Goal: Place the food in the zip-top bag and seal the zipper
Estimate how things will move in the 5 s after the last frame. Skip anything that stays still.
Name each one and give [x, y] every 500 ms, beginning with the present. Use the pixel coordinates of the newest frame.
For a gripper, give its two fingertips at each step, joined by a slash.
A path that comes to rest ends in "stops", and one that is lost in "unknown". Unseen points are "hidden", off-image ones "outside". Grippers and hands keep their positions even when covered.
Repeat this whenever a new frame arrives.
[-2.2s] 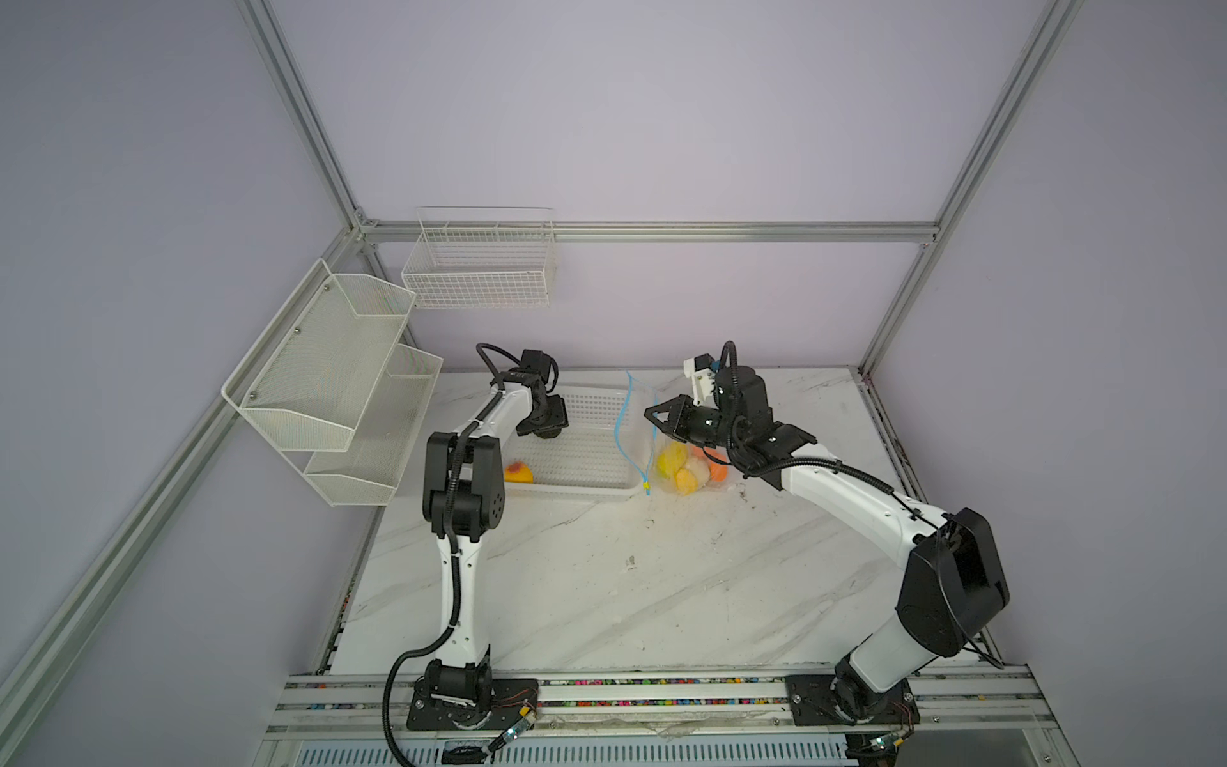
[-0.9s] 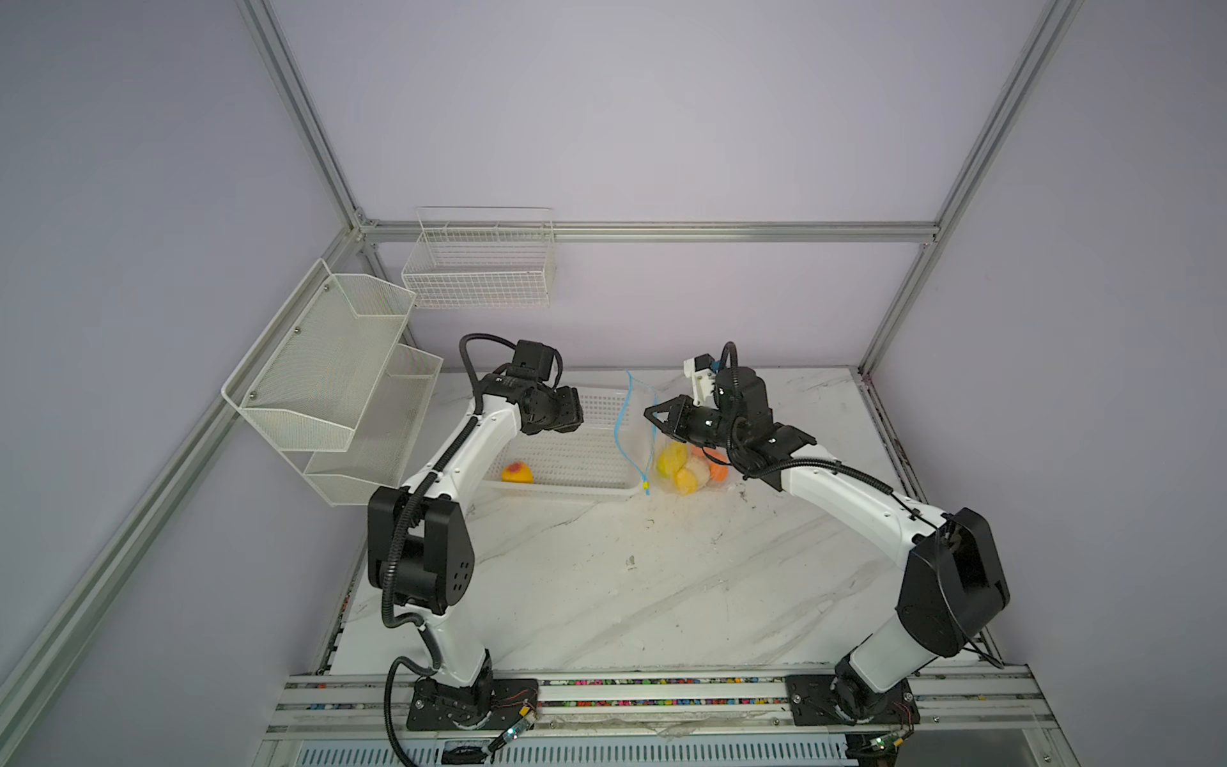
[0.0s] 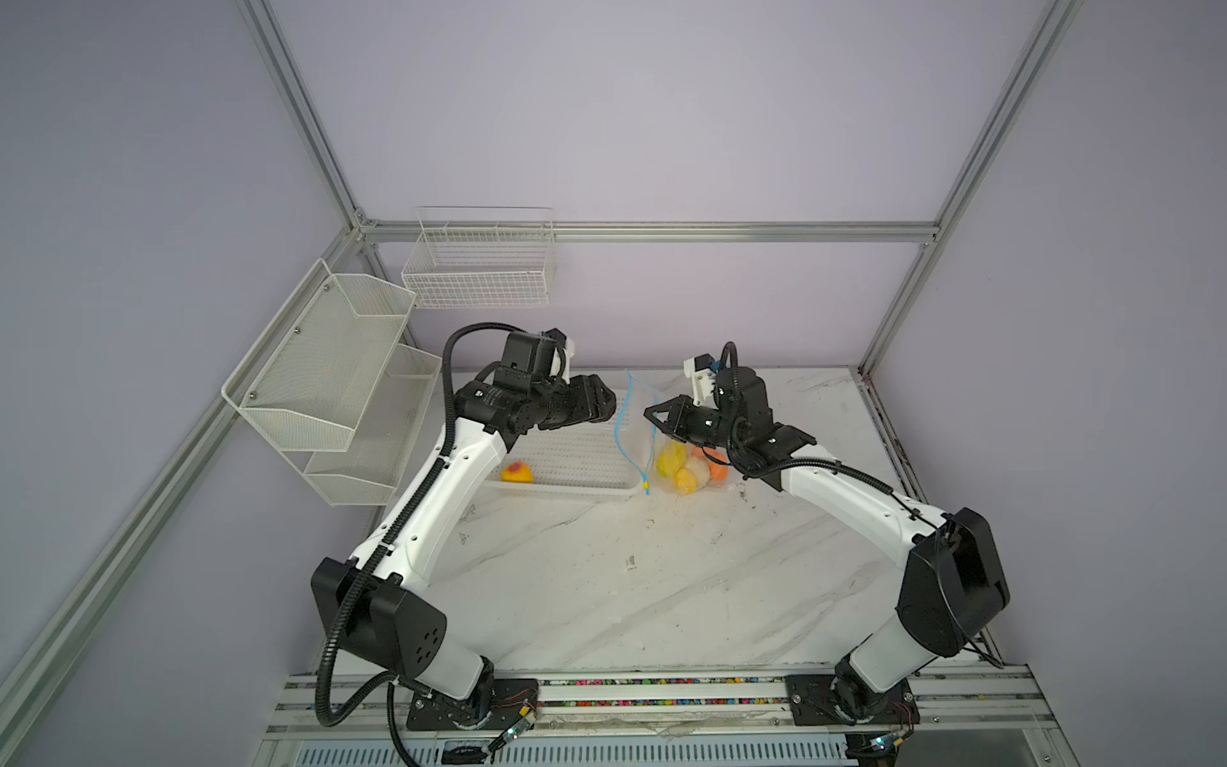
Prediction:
dark round fruit: [600, 401] [623, 403] [627, 408] [631, 413] [631, 417] [631, 420] [628, 422] [627, 424] [635, 435] [653, 459] [663, 473]
left gripper: [604, 414]/[608, 393] [629, 414]/[631, 391] [633, 419]/[636, 396] [637, 424]/[640, 401] [637, 428]/[640, 405] [636, 430]/[640, 409] [634, 432]/[639, 411] [633, 433]/[638, 413] [633, 431]/[640, 414] [632, 428]/[641, 415] [623, 431]/[631, 419]

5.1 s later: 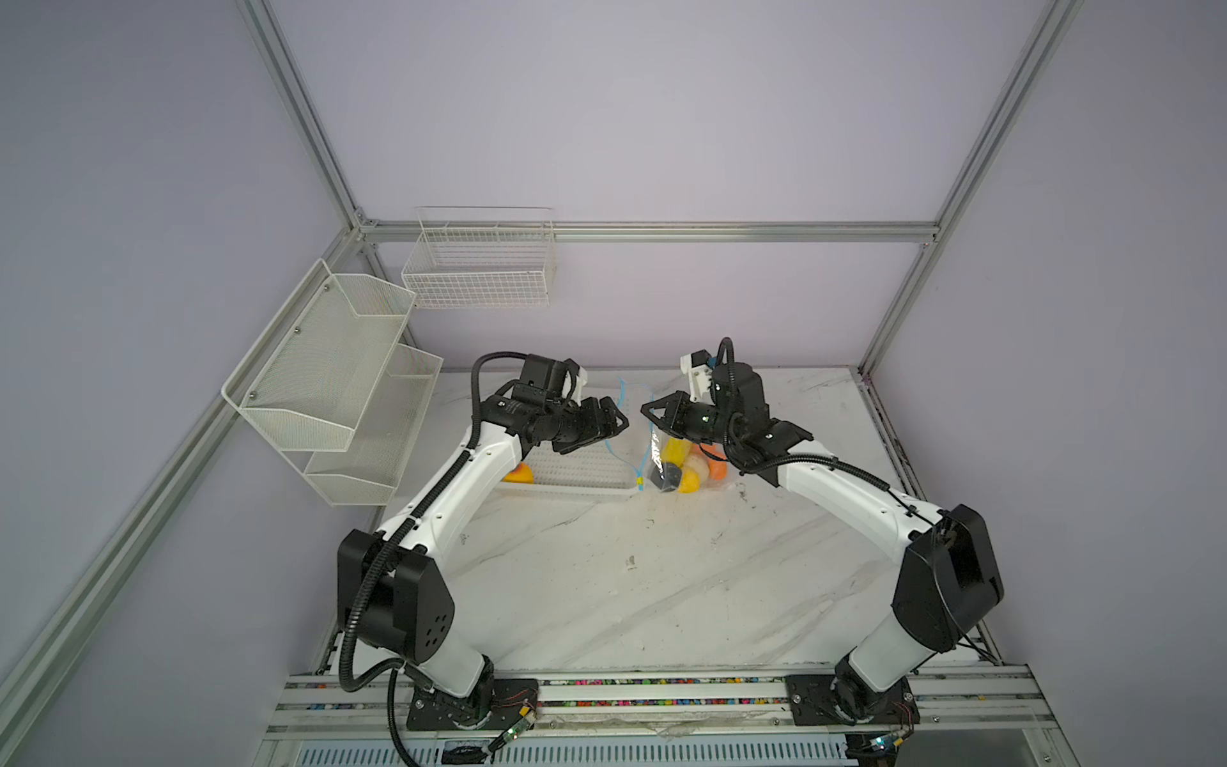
yellow-orange mango: [518, 474] [518, 474] [517, 476] [518, 479] [524, 484] [532, 485] [535, 485] [539, 481] [557, 461] [582, 439] [608, 434]
left gripper: [621, 431]/[629, 420] [556, 440]/[566, 429] [525, 463]/[551, 453] [506, 482]/[543, 472] [506, 489]/[546, 480] [510, 491]/[550, 481] [514, 490]/[550, 481] [521, 485]/[554, 473] [546, 467]/[570, 451] [581, 442]/[593, 427] [610, 436]/[621, 423]

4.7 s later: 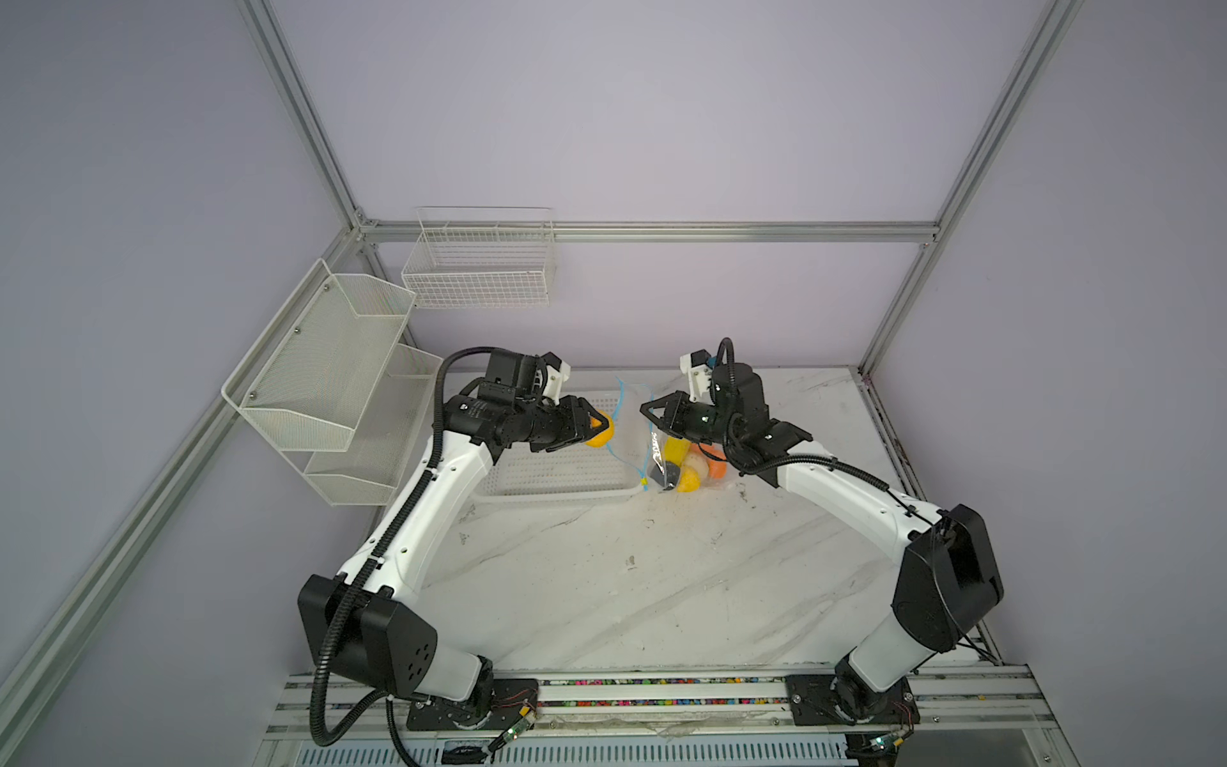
yellow-orange mango: [598, 431] [617, 437] [626, 440] [627, 442] [647, 449] [660, 448] stops
left gripper: [600, 433]/[610, 420] [619, 439]/[630, 425] [629, 442]/[640, 429] [631, 443]/[642, 431] [634, 440]/[642, 427] [613, 430]/[619, 420] [600, 463]/[608, 453] [591, 508]/[600, 497] [592, 502]/[602, 491] [587, 506]/[596, 497] [578, 491]/[587, 482]

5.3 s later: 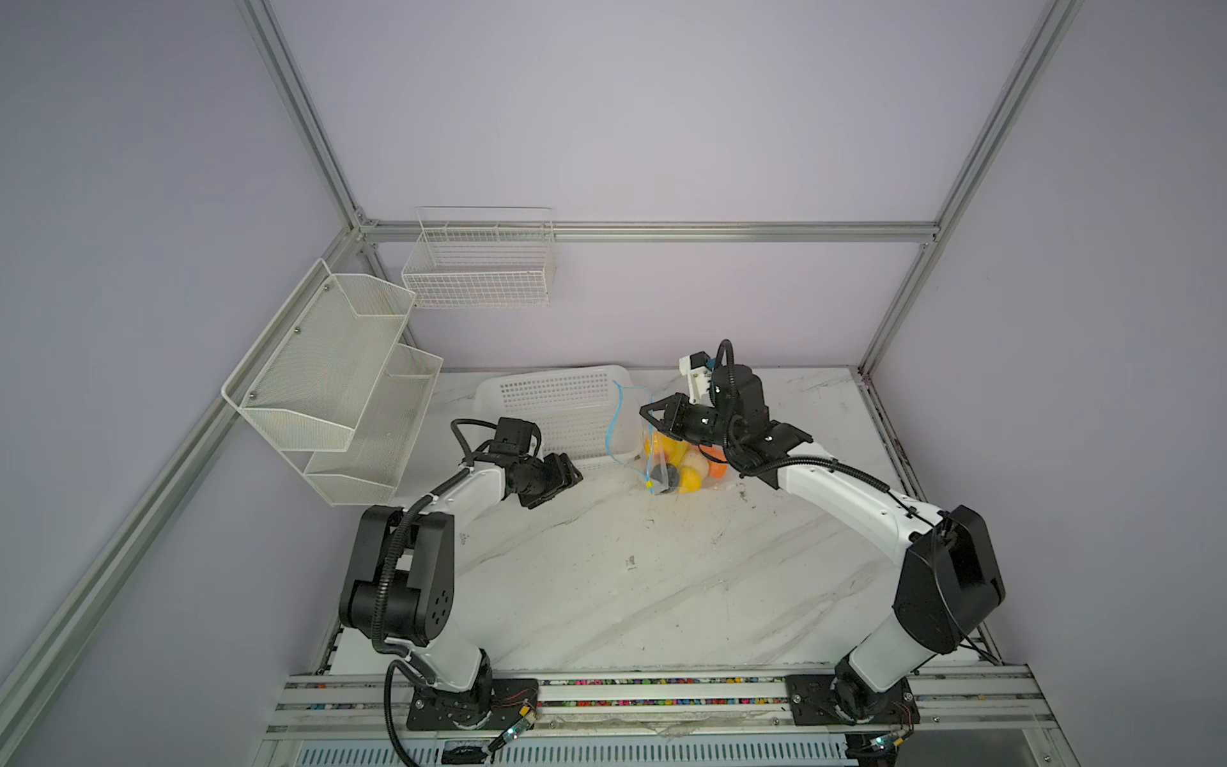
dark round fruit: [663, 477] [663, 477] [663, 477] [663, 477] [665, 480] [663, 490] [649, 508] [634, 523] stops
yellow-orange mango: [658, 449] [658, 449] [658, 449] [658, 449] [658, 451] [658, 454] [648, 466] [639, 478] stops
clear zip-top bag with blue zipper: [667, 441] [667, 441] [667, 441] [669, 443] [671, 443] [667, 449] [654, 464] [645, 477] [638, 485] stops
left gripper: [573, 483]/[583, 474] [593, 468]/[600, 458] [619, 453]/[623, 443] [621, 441]/[623, 437] [625, 441]/[625, 439] [635, 440]/[635, 438] [633, 445]/[633, 443] stops
right gripper: [638, 407]/[638, 410] [639, 407]/[639, 411] [640, 408]/[640, 412] [640, 408]/[640, 412] [643, 408]/[643, 412] [652, 407]/[652, 411] [654, 402]/[654, 406] [645, 411]/[645, 416] [660, 413]/[659, 423] [717, 474]/[702, 497] [669, 497]/[652, 521]

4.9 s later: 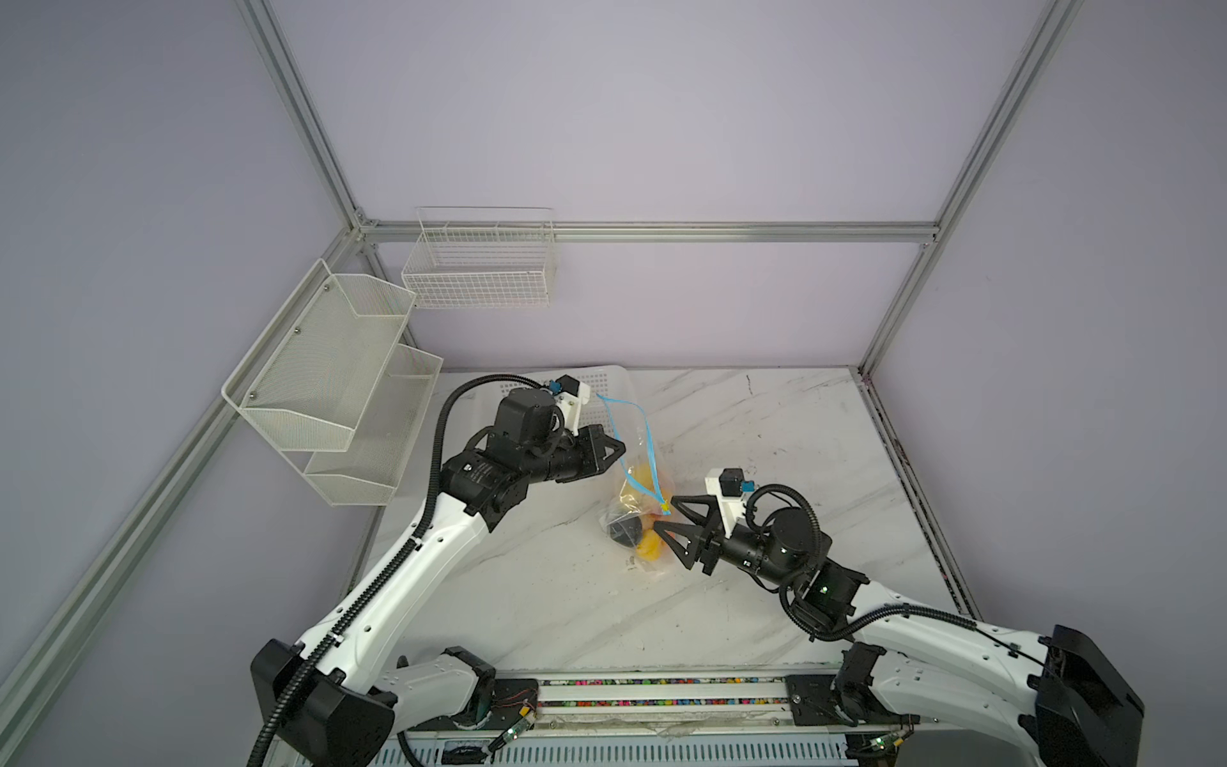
yellow-orange mango: [642, 481] [642, 481] [640, 482] [632, 488] [619, 499] [613, 502] [619, 494] [622, 492] [620, 493] stops
clear zip-top bag with blue zipper: [638, 485] [638, 485] [641, 484] [637, 483] [617, 487] [609, 490] [616, 491] [618, 492] [615, 492] stops
left gripper: [625, 449]/[625, 447] [625, 449]/[625, 447] [623, 448]/[623, 446] [611, 445]/[612, 439] [585, 440]/[590, 426] [578, 431]/[586, 414] [603, 419]/[603, 402] [637, 438]/[616, 400] [651, 457]/[635, 424] [638, 454]/[633, 445] [635, 454]/[631, 451]
right gripper: [671, 499]/[654, 523] [661, 494]/[646, 510] [656, 491]/[647, 500] [645, 481]/[643, 484] [622, 474]/[620, 478] [618, 462]/[617, 466] [640, 446]/[640, 450] [645, 445]/[645, 449] stops

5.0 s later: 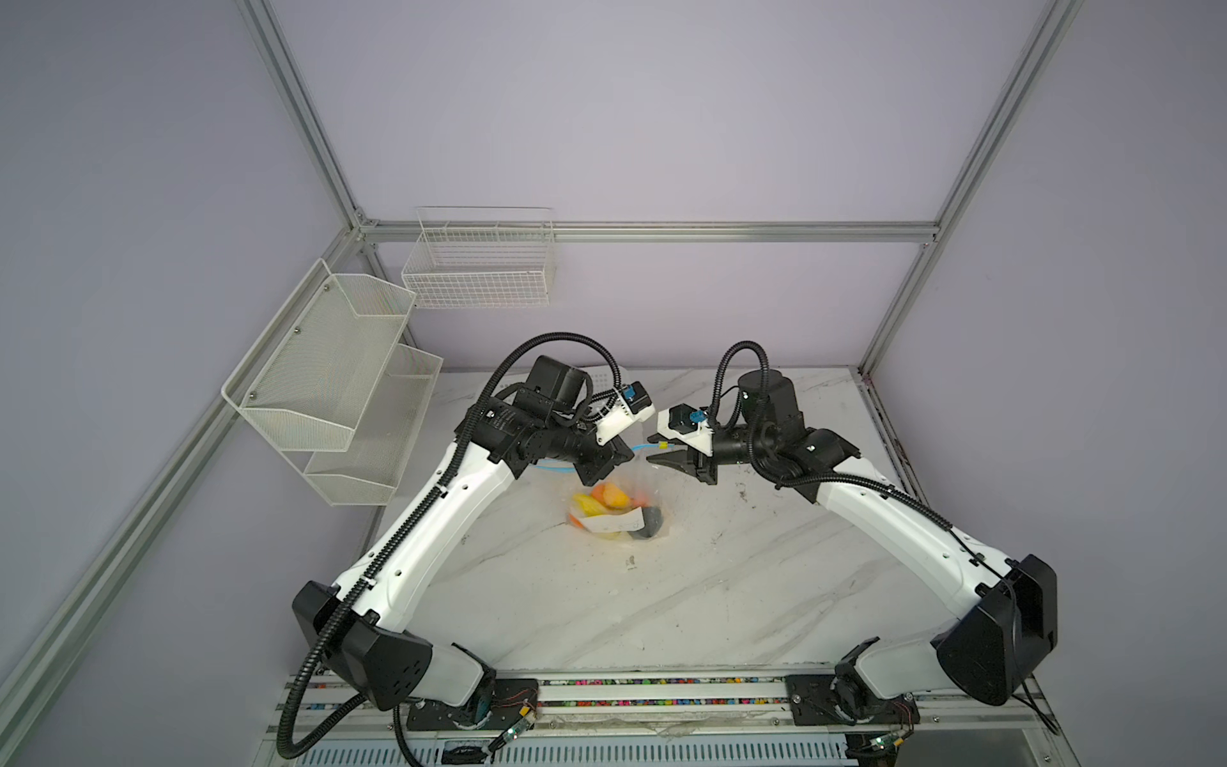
dark round fruit: [644, 522] [631, 508] stops
yellow-orange mango: [613, 497] [592, 495] [583, 504] stops
clear zip-top bag with blue zipper: [606, 491] [589, 489] [581, 499] stops
left gripper: [635, 454]/[631, 451] [621, 449]/[619, 445] [618, 451]/[616, 447] [615, 453]/[613, 449] [617, 453]/[613, 449] [622, 457]/[613, 445] [633, 462]/[617, 439] [649, 452]/[633, 427] [653, 441]/[640, 419] [651, 440]/[641, 424] [648, 440]/[642, 429]

